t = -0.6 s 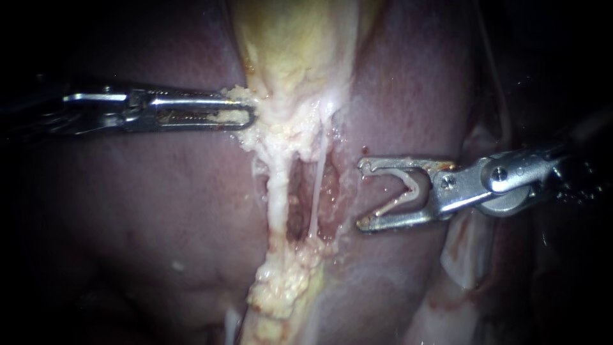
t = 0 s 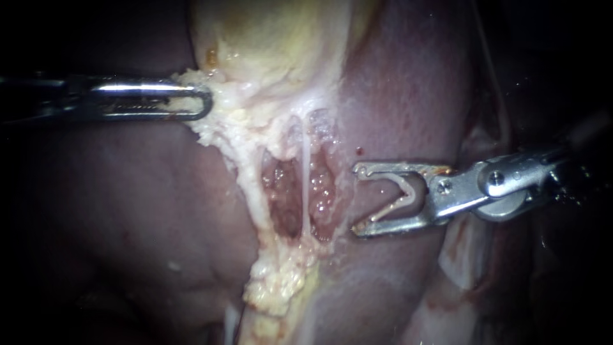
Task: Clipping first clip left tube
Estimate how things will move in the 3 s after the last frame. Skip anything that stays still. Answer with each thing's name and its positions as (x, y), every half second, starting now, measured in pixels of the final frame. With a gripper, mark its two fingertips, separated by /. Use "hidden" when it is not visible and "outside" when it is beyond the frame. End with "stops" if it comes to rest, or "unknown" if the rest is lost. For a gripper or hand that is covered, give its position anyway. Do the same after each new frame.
white plastic clip: (389, 196) (353, 222) (329, 229) (312, 232) (275, 250) (256, 254) (260, 272)
right gripper: (354, 169)/(352, 230) (315, 197)/(318, 258) (297, 206)/(299, 264) (278, 212)/(283, 267) (236, 230)/(248, 287) (217, 236)/(223, 288) (220, 256)/(227, 309)

